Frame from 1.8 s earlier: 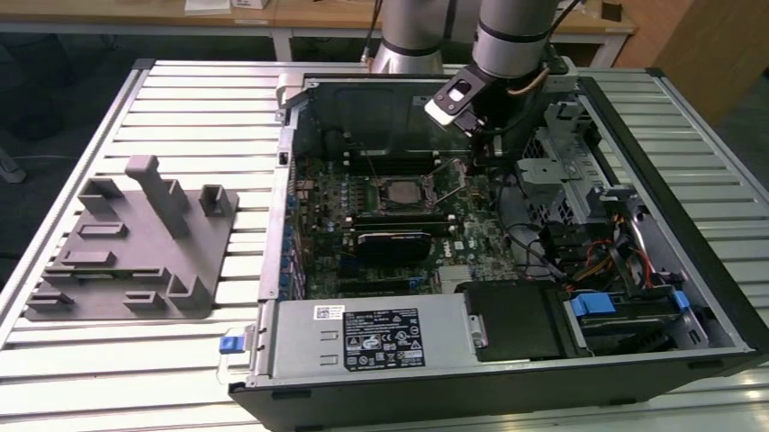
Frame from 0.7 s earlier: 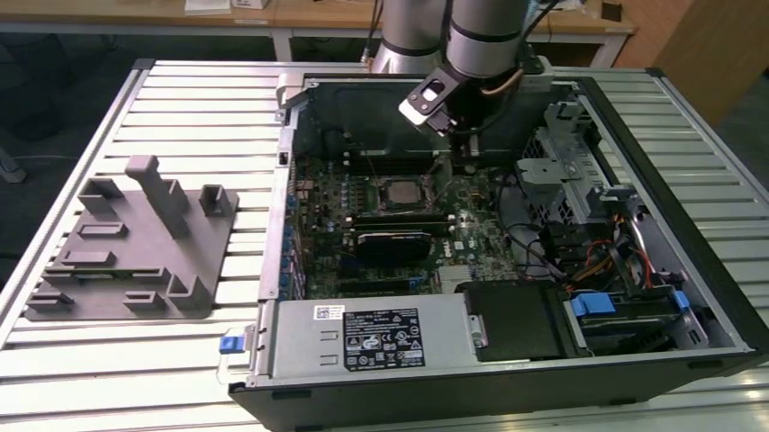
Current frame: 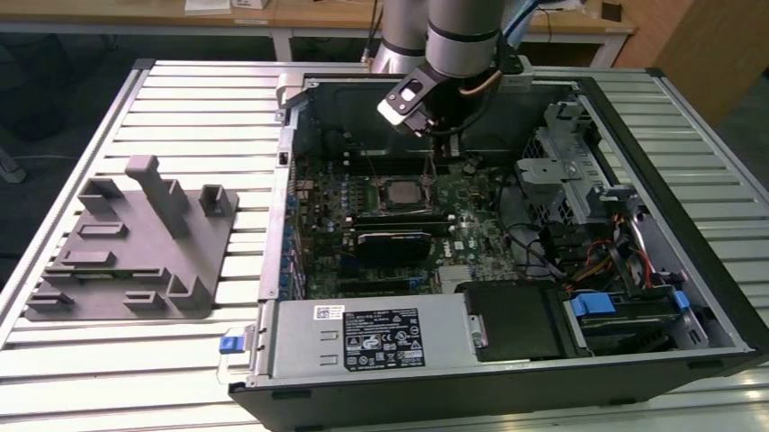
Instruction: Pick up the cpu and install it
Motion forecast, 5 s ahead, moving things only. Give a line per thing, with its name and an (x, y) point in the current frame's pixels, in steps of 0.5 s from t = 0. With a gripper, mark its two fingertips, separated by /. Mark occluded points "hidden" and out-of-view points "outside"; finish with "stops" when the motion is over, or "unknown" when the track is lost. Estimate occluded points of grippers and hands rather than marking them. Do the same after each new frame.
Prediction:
metal CPU socket retention frame: (428, 176) (414, 187) (405, 193) stops
gripper: (439, 172)/(439, 172) (436, 172)/(436, 172) (434, 173)/(434, 172) (431, 173)/(431, 173) (430, 173)/(430, 173) (424, 175)/(424, 174) (420, 178)/(420, 178) (417, 181)/(417, 180) (416, 182)/(416, 182) (413, 183)/(413, 183) (410, 184)/(410, 184)

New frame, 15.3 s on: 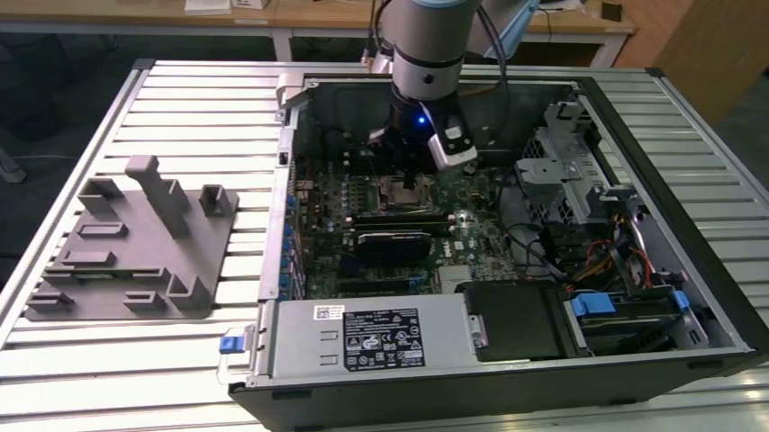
gripper: (408, 185)/(408, 185) (408, 185)/(407, 185) (408, 185)/(407, 185) (408, 185)/(408, 185) (408, 185)/(408, 185) (406, 186)/(405, 186) (402, 186)/(402, 186) (398, 186)/(398, 186) stops

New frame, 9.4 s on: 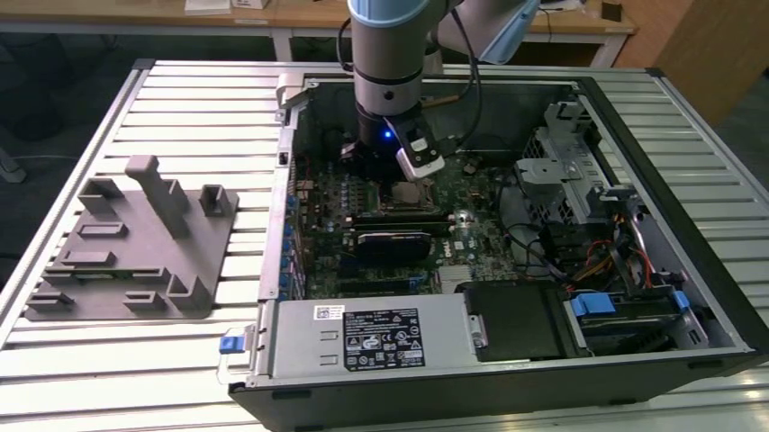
gripper: (385, 195)/(385, 195) (385, 195)/(385, 195) (385, 195)/(385, 195) (385, 193)/(385, 193) (385, 193)/(385, 193) (385, 191)/(385, 191) (386, 186)/(385, 186) (386, 179)/(386, 179) (386, 179)/(386, 179) (390, 178)/(389, 178) (397, 178)/(397, 178)

